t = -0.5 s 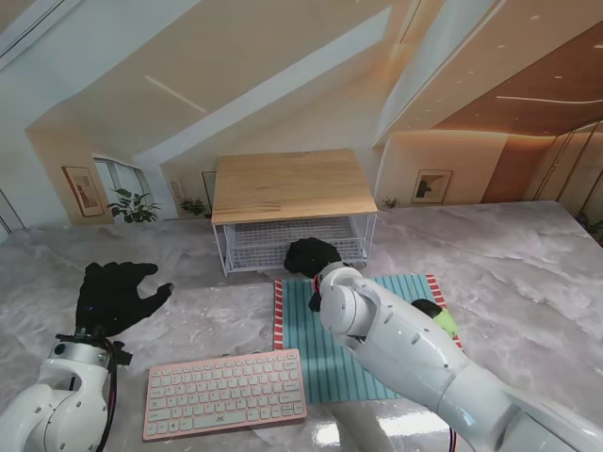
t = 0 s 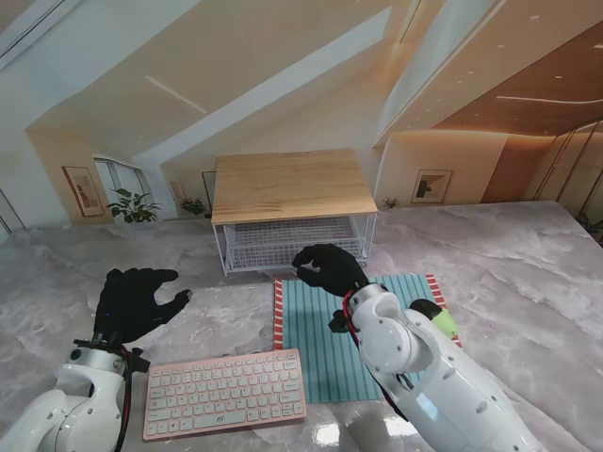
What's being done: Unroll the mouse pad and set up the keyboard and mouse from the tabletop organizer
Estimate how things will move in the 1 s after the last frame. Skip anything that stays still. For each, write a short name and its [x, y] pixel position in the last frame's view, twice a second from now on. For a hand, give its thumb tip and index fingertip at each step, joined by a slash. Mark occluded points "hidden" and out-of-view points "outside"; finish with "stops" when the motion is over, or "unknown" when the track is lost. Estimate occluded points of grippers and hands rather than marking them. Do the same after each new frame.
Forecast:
left robot hand: [190, 293]/[177, 275] [232, 313]/[222, 292] [243, 322]/[236, 300]
right robot hand: [295, 270]/[293, 263] [317, 324]/[312, 308] [323, 332]/[320, 315]

